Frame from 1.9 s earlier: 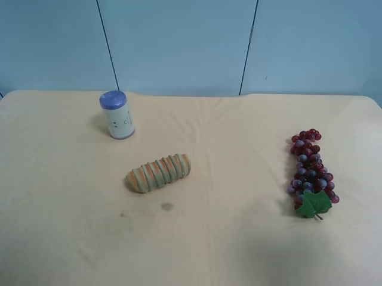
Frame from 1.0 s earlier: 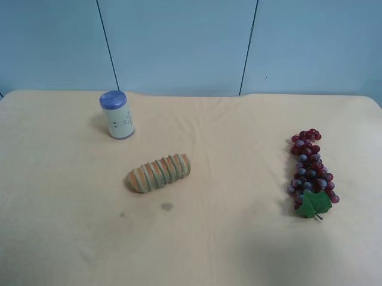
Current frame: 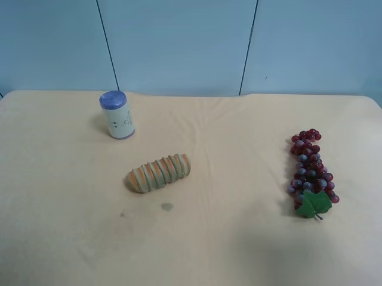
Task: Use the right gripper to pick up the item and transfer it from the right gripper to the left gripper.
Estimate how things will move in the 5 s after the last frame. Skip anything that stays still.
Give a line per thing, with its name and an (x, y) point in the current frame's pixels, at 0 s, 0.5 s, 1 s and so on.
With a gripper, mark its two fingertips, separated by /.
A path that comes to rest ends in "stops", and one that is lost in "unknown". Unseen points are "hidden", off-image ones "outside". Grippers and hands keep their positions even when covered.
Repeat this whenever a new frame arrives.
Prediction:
right gripper: outside outside (328, 118)/(380, 124) (306, 133)/(358, 140) (290, 146)/(335, 152) (284, 149)/(327, 155) (286, 150)/(329, 154) (287, 149)/(327, 154) (289, 150)/(324, 154) (294, 153)/(318, 154) (300, 151)/(311, 151)

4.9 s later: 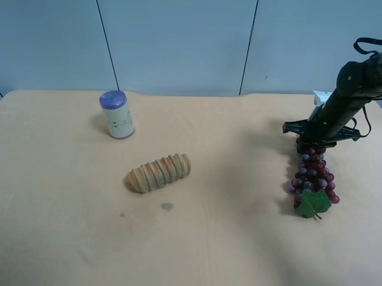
bunch of purple grapes with green leaf: (313, 176) (313, 176) (315, 160) (297, 150) (262, 130) (233, 131) (226, 132) (223, 132) (220, 130) (218, 129) (217, 128)
left gripper: outside outside outside outside outside outside outside (58, 121)/(29, 111) (92, 117)/(74, 110) (137, 135)/(129, 126) (159, 144)/(155, 136)
right gripper: (300, 151)/(311, 151) (300, 150)/(311, 150) (303, 125)/(313, 126) (283, 115)/(293, 116) (249, 96)/(257, 98) (219, 96)/(226, 97) (210, 96)/(218, 98) (206, 95)/(214, 96) (203, 93)/(211, 94) (201, 92)/(209, 94) (199, 89)/(207, 91)

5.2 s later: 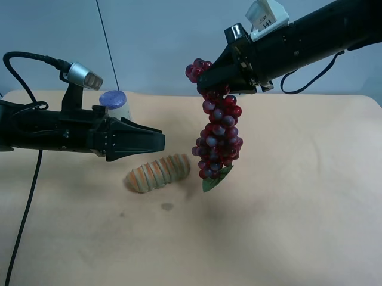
bunch of purple grapes with green leaf: (217, 127) (213, 123) (210, 122) (208, 121) (200, 121) (194, 120) (194, 120) (190, 120) (189, 120) (189, 123) (189, 129)
left gripper: (164, 142)/(161, 136) (166, 140)/(161, 133) (201, 145)/(192, 130) (211, 139)/(201, 127) (215, 137)/(204, 126) (215, 138)/(204, 126) (215, 136)/(206, 126) (214, 133)/(209, 125) stops
right gripper: (198, 87)/(206, 89) (196, 80)/(204, 83) (191, 80)/(199, 83) (187, 79)/(195, 82) (179, 79)/(187, 82) (174, 79)/(183, 82) (173, 78)/(181, 81) (169, 78)/(177, 81) (167, 77)/(175, 81) (165, 76)/(183, 83) (162, 74)/(196, 88)

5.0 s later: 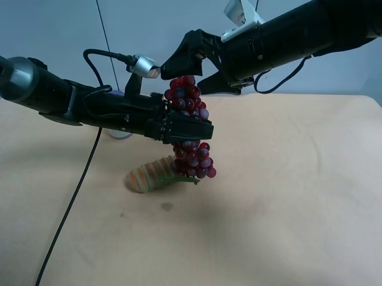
bunch of purple grapes with green leaf: (189, 129) (190, 130) (190, 130) (191, 130) (191, 130) (191, 131) (191, 131) (191, 131) (191, 132) (188, 136) (176, 134)
left gripper: (213, 132)/(211, 126) (214, 131)/(212, 126) (214, 131)/(212, 127) (214, 131)/(212, 127) (214, 130)/(212, 127) (214, 130)/(212, 127) (214, 130)/(212, 127) (214, 130)/(212, 127) (214, 131)/(212, 127) (211, 135)/(209, 130) (201, 137)/(199, 130)
right gripper: (162, 74)/(198, 88) (188, 80)/(229, 80) (254, 88)/(280, 84) outside outside outside outside outside outside outside outside

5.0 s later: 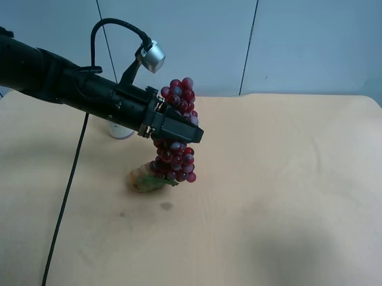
bunch of purple grapes with green leaf: (176, 134) (137, 131) (102, 143) (78, 143) (63, 152) (66, 157) (73, 159) stops
left gripper: (201, 137)/(199, 130) (163, 135)/(155, 131) (125, 147)/(114, 142) (101, 147)/(89, 141) (85, 154)/(72, 149) (85, 159)/(73, 154) (99, 161)/(71, 152) (93, 170)/(55, 158) (71, 166)/(25, 151) outside outside

